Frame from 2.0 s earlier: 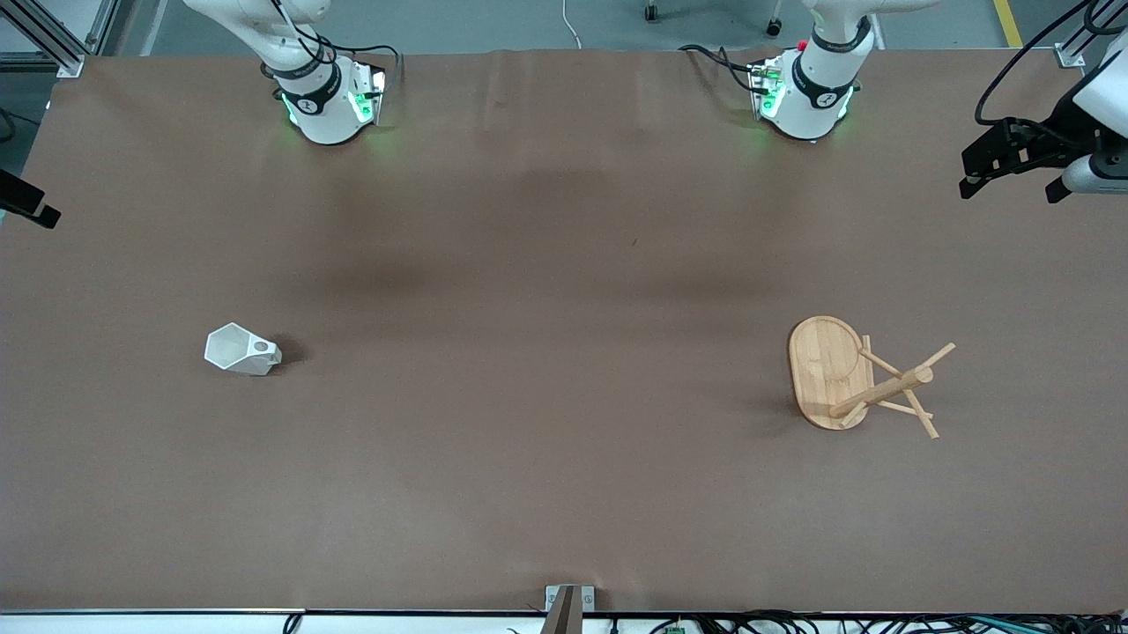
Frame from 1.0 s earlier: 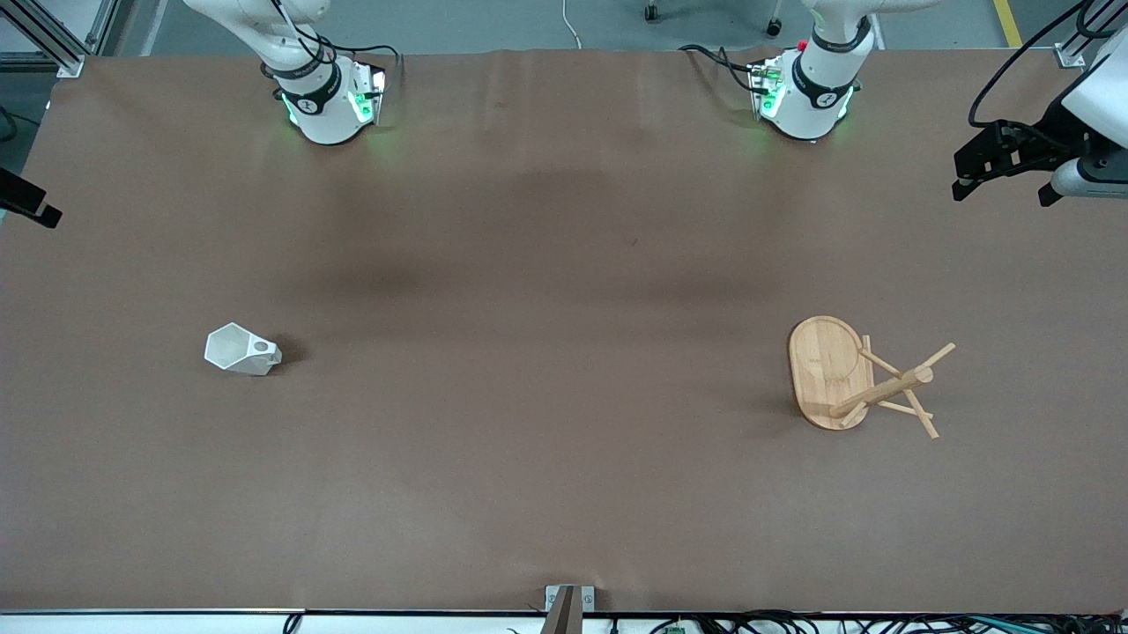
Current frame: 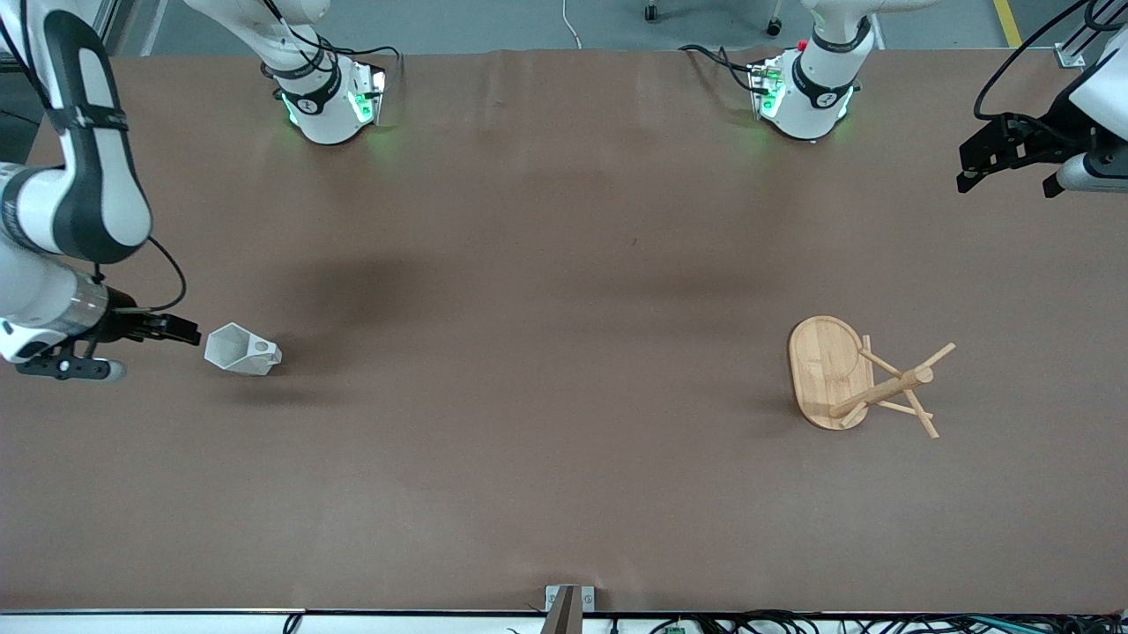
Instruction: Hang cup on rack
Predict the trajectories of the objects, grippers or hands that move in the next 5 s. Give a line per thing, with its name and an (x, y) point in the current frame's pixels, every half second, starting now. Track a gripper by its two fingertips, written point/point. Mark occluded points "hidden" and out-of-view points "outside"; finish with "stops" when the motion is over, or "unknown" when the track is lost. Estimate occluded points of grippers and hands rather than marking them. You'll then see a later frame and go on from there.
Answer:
white faceted cup: (242, 349) (242, 349) (242, 349) (242, 349) (234, 348) (233, 347) (289, 345) (391, 305) (486, 256) (528, 227) (544, 212)
robot's left gripper: (962, 186)/(1042, 190) (964, 184)/(1044, 188) (962, 183)/(1043, 187) (960, 183)/(1041, 187) (956, 186)/(1036, 191) (945, 193)/(1024, 199) (911, 191)/(989, 201) (844, 180)/(917, 200) (704, 141)/(760, 185) (593, 148)/(632, 204) (590, 165)/(618, 225)
robot's right gripper: (142, 335)/(194, 339) (181, 346)/(228, 349) (197, 348)/(237, 350) (206, 351)/(230, 353) (222, 354)/(224, 354) (200, 356)/(203, 355) (268, 354)/(269, 353) (386, 313)/(387, 312) (486, 266)/(486, 265) (529, 233)/(529, 232) (541, 222)/(541, 221)

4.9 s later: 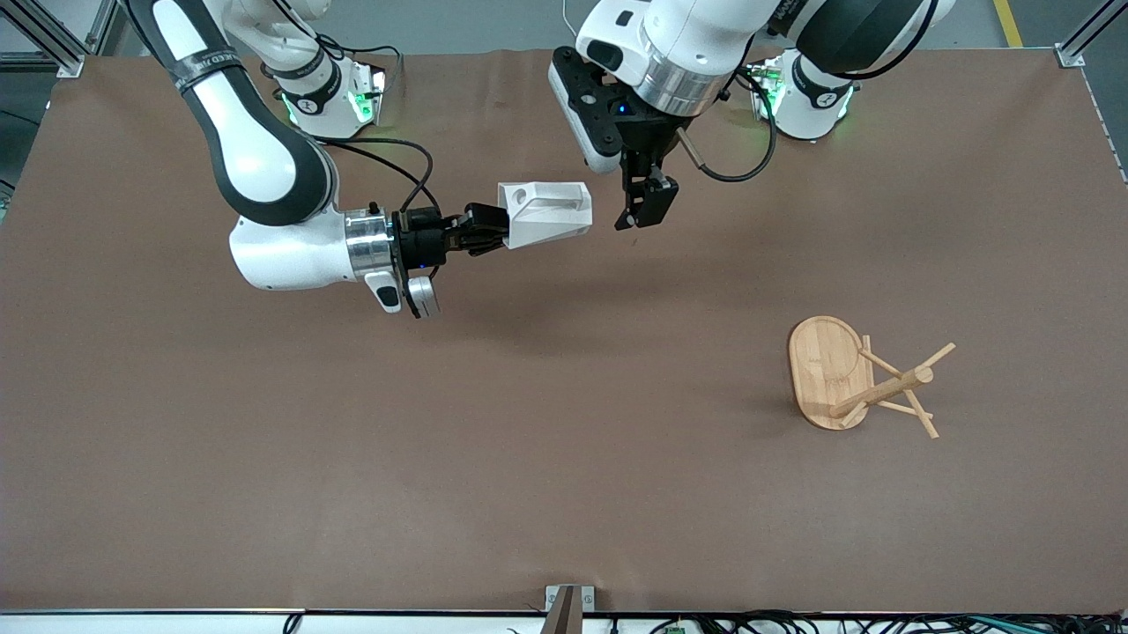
white faceted cup: (543, 213) (548, 210) (548, 210) (548, 211) (550, 213) (552, 215) (569, 230) (606, 256) (645, 284) (702, 311) (786, 333)
robot's left gripper: (591, 166)/(620, 225) (576, 154)/(600, 214) (560, 173)/(582, 232) (552, 176)/(573, 234) (557, 188)/(574, 233) (558, 188)/(574, 233) (570, 200)/(589, 245) (619, 228)/(644, 273) (648, 244)/(683, 283) (691, 276)/(738, 300) (772, 303)/(820, 316)
robot's right gripper: (540, 222)/(541, 221) (546, 218)/(546, 217) (546, 218)/(547, 217) (547, 219)/(547, 218) (547, 219)/(547, 218) (547, 220)/(548, 218) (536, 230)/(540, 215) (443, 270)/(448, 248) (297, 298)/(323, 284) (171, 323)/(218, 316) (92, 280)/(149, 280)

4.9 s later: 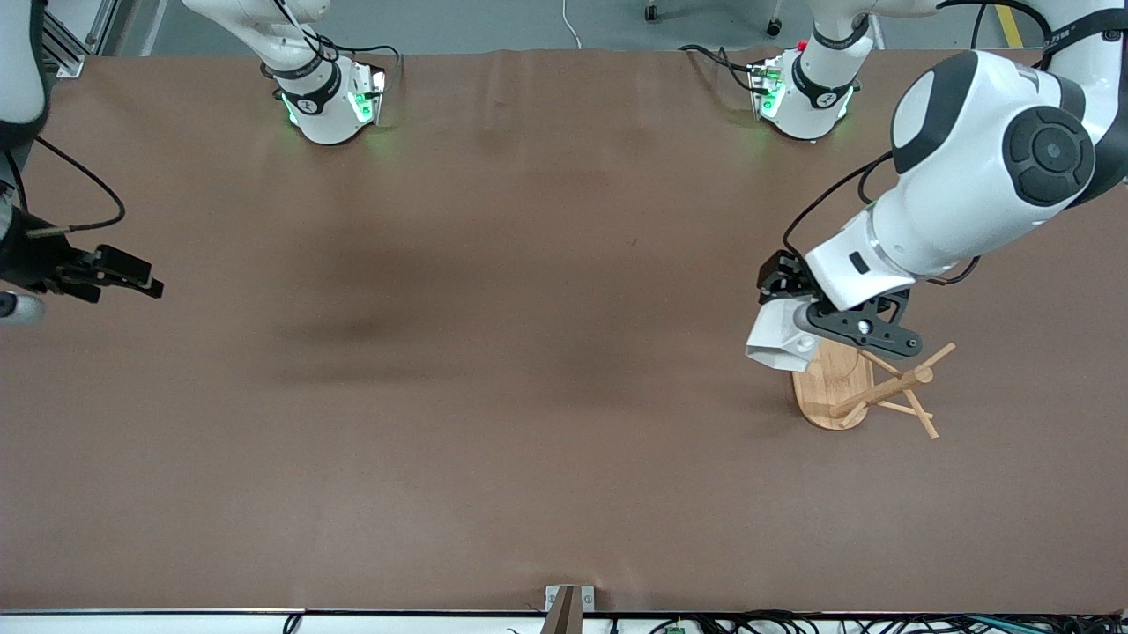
white faceted cup: (784, 333) (791, 334) (808, 348) (819, 354) (830, 355) (841, 356) (853, 358) (862, 377) stops
robot's left gripper: (764, 299)/(813, 315) (772, 302)/(816, 314) (793, 320)/(835, 333) (800, 325)/(842, 339) (810, 328)/(852, 340) (826, 330)/(867, 340) (836, 330)/(878, 340) (837, 328)/(885, 340) (842, 327)/(896, 338) (867, 287)/(928, 293) (932, 250)/(1005, 251)
robot's right gripper: (100, 295)/(158, 290) (24, 225)/(91, 234) outside/(67, 231) outside/(69, 237) stops

